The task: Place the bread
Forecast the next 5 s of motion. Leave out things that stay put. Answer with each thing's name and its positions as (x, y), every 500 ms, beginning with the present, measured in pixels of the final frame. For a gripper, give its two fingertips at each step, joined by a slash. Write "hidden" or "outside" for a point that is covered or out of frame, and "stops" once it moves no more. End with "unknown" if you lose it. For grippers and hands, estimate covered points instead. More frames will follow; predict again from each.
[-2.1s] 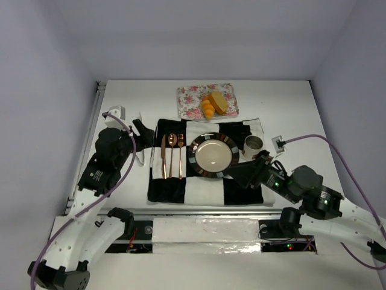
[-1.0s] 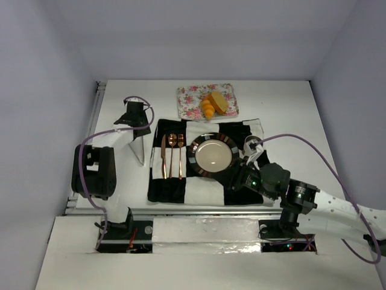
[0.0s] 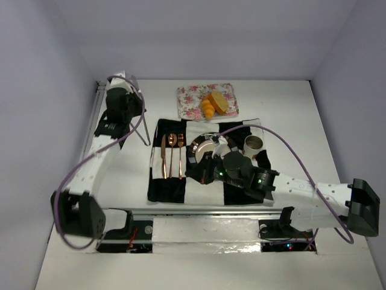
metal tongs: (134, 112) (162, 132) (172, 145) (175, 153) (177, 152) (182, 150) (205, 126) (219, 114) (221, 115) (223, 113) (231, 123)
robot's left gripper: (141, 101)/(142, 101) (168, 120)/(168, 120) (174, 137)/(174, 137) (177, 143)/(176, 143) (177, 143)/(176, 144) (178, 143)/(175, 153) (164, 132)/(175, 143) (146, 141)/(164, 145) stops
robot's right gripper: (185, 172)/(185, 172) (172, 161)/(183, 156) (163, 169)/(173, 161) (159, 167)/(163, 164) (163, 166)/(165, 164) (172, 162)/(176, 161) (198, 133)/(204, 133) (218, 130)/(226, 129) (217, 125)/(225, 124) (222, 124)/(224, 124) (229, 131)/(232, 131)

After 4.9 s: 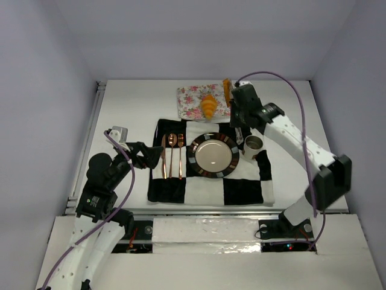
metal tongs: (233, 112) (226, 166) (215, 171) (217, 140) (215, 125) (215, 124) (226, 130) (227, 170) (232, 152) (261, 130) (279, 117)
bread slice: (227, 92) (213, 147) (196, 159) stops
orange croissant: (209, 106) (209, 106) (209, 106) (209, 106) (208, 106) (208, 105) (213, 106) (212, 149) (215, 151) stops
robot's right gripper: (230, 122)/(233, 122) (223, 176)/(226, 176) (209, 181)/(217, 180) (215, 145)/(223, 145) (213, 134)/(223, 134) (213, 136)/(217, 136) (224, 143)/(227, 143) (224, 184)/(228, 184) (223, 159)/(232, 160) (274, 117)/(281, 121) (270, 121)/(287, 125)

